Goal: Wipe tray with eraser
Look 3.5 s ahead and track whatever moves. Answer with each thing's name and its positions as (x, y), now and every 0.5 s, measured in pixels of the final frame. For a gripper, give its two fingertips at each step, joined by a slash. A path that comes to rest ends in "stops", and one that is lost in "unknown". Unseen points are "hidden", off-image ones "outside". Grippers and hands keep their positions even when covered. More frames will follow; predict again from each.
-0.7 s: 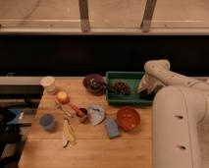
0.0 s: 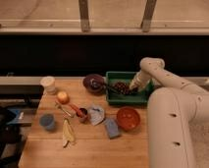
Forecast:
dark eraser: (135, 90) (140, 93) (141, 94) (136, 91) (136, 95) (143, 94) (140, 91) (139, 93)
robot's right gripper: (135, 89)/(138, 89) (138, 92)/(141, 92) (143, 91)/(147, 92) (136, 89)/(139, 89) (135, 93)/(138, 94) (143, 92)/(147, 93) (140, 88)/(143, 89) (137, 91)/(140, 92)

